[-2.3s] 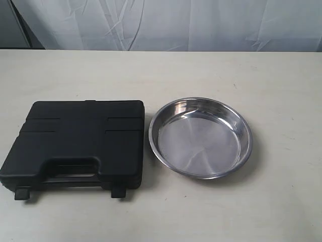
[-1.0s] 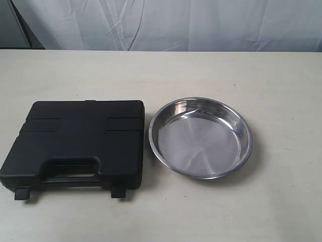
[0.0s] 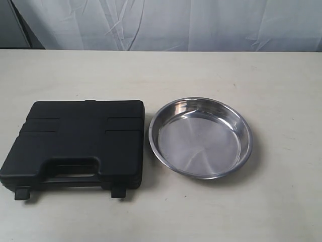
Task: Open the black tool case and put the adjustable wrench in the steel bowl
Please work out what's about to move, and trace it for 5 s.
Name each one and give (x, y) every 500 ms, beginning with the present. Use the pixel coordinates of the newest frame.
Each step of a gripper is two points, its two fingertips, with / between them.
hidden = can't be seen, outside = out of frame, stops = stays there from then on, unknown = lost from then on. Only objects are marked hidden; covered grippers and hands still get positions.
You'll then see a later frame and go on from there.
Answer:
black tool case: (76, 145) (76, 145) (76, 145) (76, 145) (76, 145) (77, 148) (77, 152) (77, 158) stops
robot's right gripper: outside outside (89, 170)/(89, 170) (53, 204)/(68, 174) (68, 197)/(75, 177) (75, 204)/(81, 186) (74, 203)/(77, 194) (69, 211)/(73, 202) (66, 210)/(69, 201) (64, 216)/(71, 199) (68, 213)/(72, 203)

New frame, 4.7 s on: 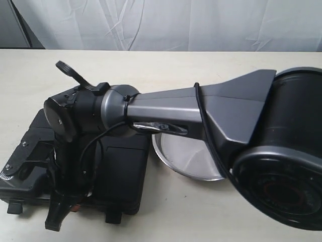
robot's right gripper: (66, 214)/(71, 203) (68, 213)/(72, 204) (61, 212)/(65, 202) (64, 220)/(69, 210) (64, 219)/(68, 210) (64, 220)/(68, 210) (61, 220)/(66, 210) (58, 224)/(67, 205) (56, 223)/(68, 201) (59, 223)/(70, 201) (60, 221)/(71, 199)

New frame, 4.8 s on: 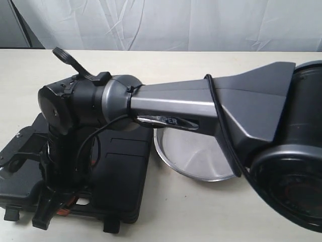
robot's right gripper: (56, 218)/(68, 196) (62, 223)/(71, 205) (65, 219)/(70, 209) (63, 216)/(68, 206) (65, 219)/(70, 209) (65, 218)/(70, 208) (65, 218)/(69, 208) (64, 218)/(69, 208) (63, 217)/(68, 207) (59, 217)/(66, 205) (60, 215)/(65, 205)

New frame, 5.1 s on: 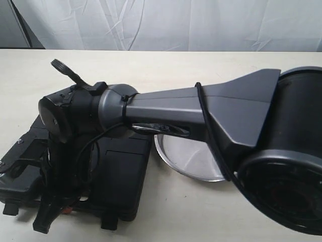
black tool case: (76, 165) (77, 161) (81, 154) (81, 156) (84, 145) (92, 122) (93, 110) (93, 107) (98, 109) (101, 113) (104, 128)
round steel bowl: (206, 140) (207, 140) (210, 140) (218, 142) (221, 143) stops
black-handled adjustable wrench: hidden hidden (103, 154) (97, 164) (95, 169) (96, 152) (92, 141) (89, 139) (88, 139) (85, 142) (85, 142)
robot's right gripper: (59, 214)/(64, 204) (53, 207)/(58, 198) (58, 158)/(63, 147) (60, 116)/(65, 107) (68, 84)/(72, 76) (107, 37)/(111, 32) (95, 36)/(100, 32) (110, 29)/(115, 23) (134, 29)/(138, 23) (141, 40)/(151, 27) (147, 32)/(160, 19)

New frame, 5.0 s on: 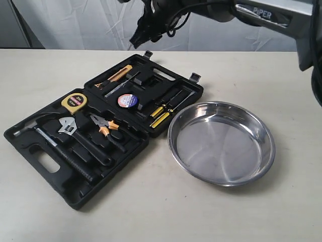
black-handled adjustable wrench: (85, 142) (85, 142) (85, 142) (85, 142) (85, 142) (85, 142) (85, 142) (85, 142) (79, 128) (98, 109) (167, 107)
robot's right gripper: (148, 34)/(162, 19) (76, 92)/(76, 92) (37, 121)/(37, 121) (65, 135)/(65, 135) (92, 73)/(92, 73) (79, 124)/(79, 124) (68, 149)/(86, 135) (72, 146)/(82, 140) (65, 133)/(75, 127) (76, 118)/(86, 111) (152, 93)/(161, 88)

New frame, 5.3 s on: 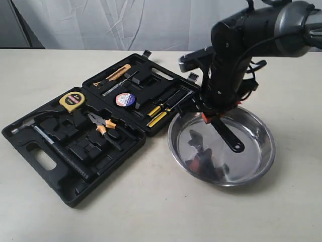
round steel bowl: (221, 143) (217, 137) stops
black-handled adjustable wrench: (219, 125) (215, 142) stops
robot's right gripper: (202, 117)/(212, 113) (205, 136)/(214, 132) (205, 115)/(221, 110) (267, 114)/(267, 114) (300, 94)/(300, 94) outside outside stops

